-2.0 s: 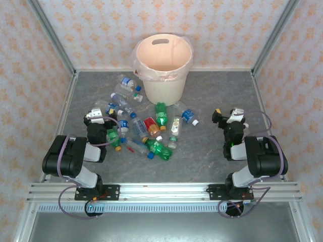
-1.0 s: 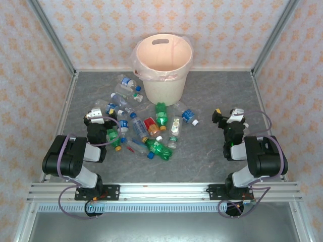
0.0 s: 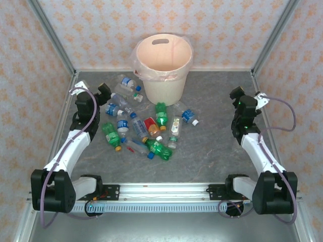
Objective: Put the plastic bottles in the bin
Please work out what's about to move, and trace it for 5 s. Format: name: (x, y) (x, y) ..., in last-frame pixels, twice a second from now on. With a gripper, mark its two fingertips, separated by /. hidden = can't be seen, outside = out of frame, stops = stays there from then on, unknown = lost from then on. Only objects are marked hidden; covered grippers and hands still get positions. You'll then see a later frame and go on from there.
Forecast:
clear unlabeled bottle: hidden hidden hidden hidden hidden (233, 120) (203, 90) (167, 89) (160, 91) stops
robot's left gripper: (86, 95)/(102, 85) (109, 109)/(122, 101) (113, 108)/(125, 100) (117, 104)/(130, 96) (118, 101)/(130, 93) (119, 89)/(131, 81) (130, 71)/(142, 64) (145, 71)/(155, 67) (151, 74)/(159, 72) (157, 78)/(164, 77) (161, 79)/(164, 78)
robot's right gripper: (241, 90)/(253, 104) (234, 118)/(246, 131) (236, 134)/(247, 147) (227, 136)/(237, 147) (228, 139)/(236, 147) (221, 122)/(230, 128) (194, 101)/(205, 102) (163, 103)/(175, 99) (159, 107)/(170, 101) stops

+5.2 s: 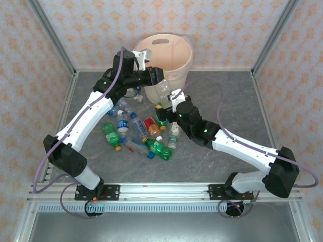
clear unlabeled bottle: (163, 91) (158, 70) (156, 54) (153, 50) (153, 55) (154, 68) (154, 78) hidden hidden hidden hidden
cream bin with plastic liner: (163, 69) (163, 68) (163, 64) (163, 62) (161, 64) (160, 68) (159, 71) stops
robot's left gripper: (160, 74)/(164, 74) (151, 50)/(155, 48) (141, 37)/(144, 34) (139, 22)/(143, 20) (143, 39)/(148, 38) (143, 46)/(148, 45) (137, 49)/(155, 45) (132, 61)/(150, 55) (132, 66)/(149, 60) stops
robot's right gripper: (159, 105)/(178, 97) (178, 96)/(200, 94) (191, 95)/(212, 97) (193, 95)/(214, 98) (194, 95)/(215, 98) (192, 96)/(213, 100) (186, 103)/(205, 105) (181, 120)/(194, 123) (173, 138)/(185, 140) stops

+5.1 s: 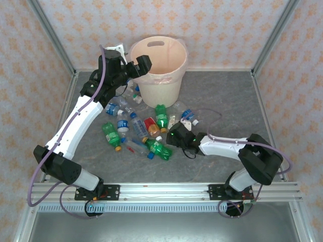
clear bottle with white and green label: (173, 129) (176, 124) (180, 118) (184, 111) (186, 101) (189, 94) (191, 94) (191, 94) (183, 86) (163, 60) (153, 46)
robot's left gripper: (130, 65)/(147, 59) (130, 65)/(147, 59) (131, 66)/(147, 59) (146, 65)/(160, 60) (169, 72)/(183, 70) (176, 81)/(190, 80) (187, 82)/(203, 83) (189, 85)/(202, 86) (181, 76)/(194, 77) (151, 43)/(164, 40) (139, 30)/(152, 26)
robot's right gripper: (171, 137)/(183, 139) (171, 140)/(181, 141) (174, 139)/(180, 140) (180, 125)/(187, 126) (183, 116)/(190, 115) (182, 110)/(190, 109) (187, 109)/(194, 108) (185, 109)/(195, 109) (182, 108)/(202, 107) (186, 105)/(207, 106) (188, 106)/(208, 107)

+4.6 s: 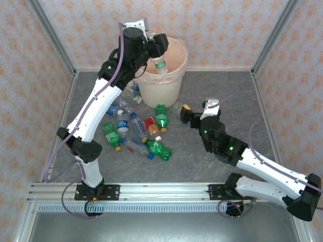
clear bottle with white and green label: (158, 54) (152, 44) hidden hidden hidden hidden hidden hidden hidden hidden hidden
blue-label bottle with white cap: (185, 113) (185, 113) (185, 113) (185, 113) (185, 113) (184, 113) (185, 113) (186, 113) (186, 107) (184, 95) (183, 83)
robot's left gripper: (149, 41)/(162, 37) (140, 31)/(152, 26) (142, 39)/(159, 33) (137, 38)/(156, 32) (131, 53)/(149, 47) (129, 57)/(148, 51) (129, 57)/(148, 51) (129, 57)/(148, 51) (131, 56)/(149, 50) (144, 51)/(159, 45) (162, 64)/(175, 59)
robot's right gripper: (186, 105)/(207, 106) (188, 106)/(208, 108) (190, 113)/(208, 115) (186, 115)/(202, 118) (182, 116)/(196, 118) (180, 120)/(192, 121) (182, 124)/(192, 125) (185, 127)/(191, 127) (190, 122)/(194, 122) (191, 109)/(196, 109) (184, 101)/(189, 100)

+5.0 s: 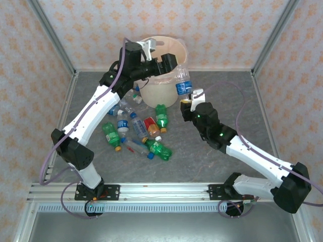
blue-label bottle with white cap: (183, 83) (180, 84) (178, 84) (166, 67) (155, 51) hidden hidden hidden hidden hidden hidden
robot's left gripper: (162, 64)/(176, 60) (172, 74)/(184, 71) (175, 73)/(183, 71) (165, 61)/(173, 58) (143, 40)/(152, 35) (132, 33)/(142, 29) (127, 37)/(147, 31) (129, 53)/(147, 47) (128, 79)/(145, 75) (133, 88)/(149, 85) (128, 84)/(145, 80)
robot's right gripper: (184, 101)/(189, 100) (179, 103)/(184, 101) (180, 102)/(186, 101) (181, 101)/(202, 97) (189, 101)/(211, 100) (190, 104)/(211, 103) (180, 107)/(200, 104) (170, 115)/(187, 113) (164, 125)/(176, 126) (161, 127)/(171, 129) (164, 125)/(172, 126)

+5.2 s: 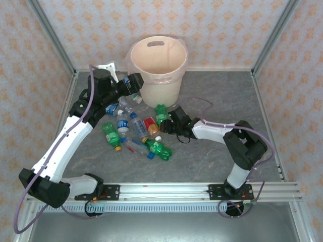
green bottle with yellow cap: (161, 117) (160, 117) (157, 116) (157, 115) (156, 115) (157, 115) (162, 111) (170, 101) (175, 78) (171, 49) (166, 44)
robot's left gripper: (123, 82)/(140, 77) (119, 82)/(136, 76) (122, 81)/(139, 77) (123, 82)/(140, 78) (123, 82)/(140, 78) (123, 82)/(140, 78) (126, 82)/(142, 77) (132, 75)/(147, 69) (124, 67)/(141, 62) (117, 73)/(135, 70) (115, 75)/(134, 72)
robot's right gripper: (162, 127)/(170, 128) (162, 130)/(169, 131) (161, 127)/(168, 128) (160, 126)/(170, 126) (160, 126)/(169, 124) (161, 127)/(166, 126) (168, 124)/(172, 124) (172, 117)/(177, 116) (173, 88)/(178, 88) (169, 65)/(174, 65) (167, 64)/(172, 64)

